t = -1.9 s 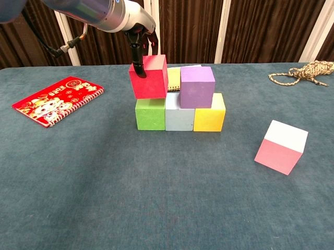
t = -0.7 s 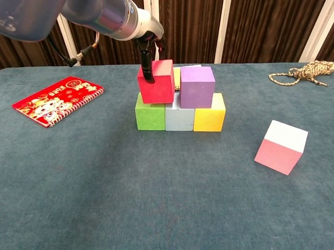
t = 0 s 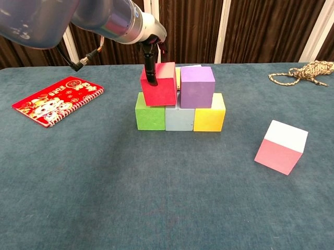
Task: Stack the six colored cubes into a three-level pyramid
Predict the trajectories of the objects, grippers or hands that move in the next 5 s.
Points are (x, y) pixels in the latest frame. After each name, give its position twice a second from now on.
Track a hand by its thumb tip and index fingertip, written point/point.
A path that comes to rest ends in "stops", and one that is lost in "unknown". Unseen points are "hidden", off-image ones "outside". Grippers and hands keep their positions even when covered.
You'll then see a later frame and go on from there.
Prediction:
left robot hand: (154, 85)/(164, 67) (155, 84)/(164, 66) (156, 86)/(166, 68) (157, 87)/(167, 69) (157, 87)/(167, 68) (158, 88)/(167, 69) (158, 90)/(168, 69) (159, 90)/(170, 64) (149, 71)/(164, 38) (95, 53)/(115, 19) (56, 85)/(83, 46)

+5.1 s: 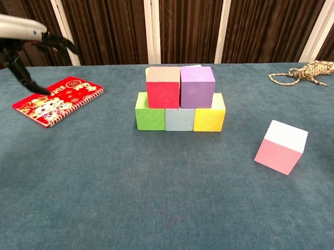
left robot hand: (49, 94)/(78, 53) (56, 104)/(79, 78) (73, 99)/(93, 78) (88, 98)/(106, 77) (92, 99)/(109, 77) (100, 101)/(116, 78) (108, 103)/(123, 80) (117, 105)/(132, 80) (123, 105)/(137, 81) (126, 105)/(141, 80) (128, 106)/(142, 81)
right robot hand: outside (318, 128)/(295, 86) (326, 119)/(301, 86) (305, 109)/(281, 81) (277, 111)/(259, 84) (262, 113)/(247, 87) (253, 113)/(239, 87) (249, 112)/(235, 86) (247, 111)/(233, 86) (245, 112)/(232, 87) (244, 112)/(230, 87)

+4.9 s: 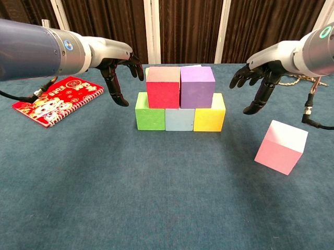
left robot hand: (128, 105)/(142, 80) (129, 107)/(143, 82) (131, 108)/(145, 82) (131, 108)/(145, 82) (132, 107)/(145, 82) (133, 107)/(146, 82) (133, 108)/(146, 82) (134, 106)/(146, 81) (133, 105)/(146, 80) (131, 103)/(145, 78) (116, 89)/(130, 62)
right robot hand: (244, 112)/(231, 87) (243, 113)/(230, 87) (241, 113)/(227, 88) (236, 113)/(223, 88) (231, 113)/(218, 88) (227, 113)/(215, 88) (224, 115)/(213, 90) (224, 114)/(214, 90) (225, 112)/(214, 88) (229, 111)/(218, 86) (254, 107)/(242, 83)

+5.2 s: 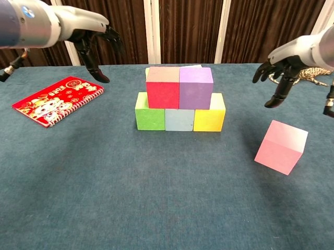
left robot hand: (109, 82)/(123, 54) (55, 45)/(69, 19) (10, 19)/(21, 0) outside outside outside outside outside outside outside outside
right robot hand: (266, 106)/(254, 82) (295, 121)/(280, 92) (303, 140)/(287, 106) (293, 150)/(279, 116) (290, 155)/(278, 120) (284, 156)/(273, 121) (281, 160)/(271, 124) (280, 154)/(274, 120) (285, 156)/(276, 122) (282, 153)/(273, 120) (280, 153)/(272, 121)

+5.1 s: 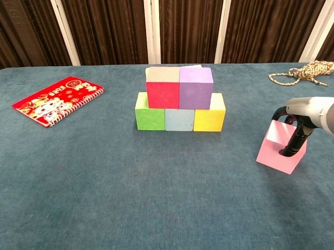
pink cube: (283, 147) (282, 147) (283, 134) (299, 76) (273, 26) (224, 20) (200, 26) (200, 34) (186, 42) (180, 48) (178, 51)
right robot hand: (280, 153)/(272, 122) (278, 153)/(273, 122) (280, 139)/(275, 108) (298, 80)/(292, 47) (272, 24)/(265, 5) (222, 17)/(213, 0) (199, 26)/(187, 1) (199, 33)/(186, 7) (187, 42)/(171, 17) (180, 48)/(165, 23) (178, 52)/(163, 27)

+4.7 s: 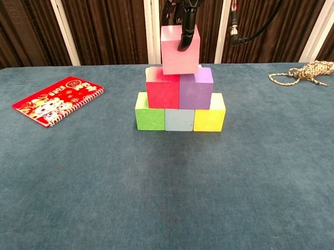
pink cube: (180, 49) (176, 53) (175, 55) (175, 57) stops
right robot hand: (180, 50)/(165, 25) (176, 53)/(161, 29) (175, 55)/(161, 31) (175, 58)/(161, 33) (175, 58)/(162, 34) (176, 59)/(162, 35) (176, 60)/(163, 35) (176, 60)/(162, 34) (177, 58)/(163, 30) (180, 59)/(164, 29) (179, 54)/(163, 29)

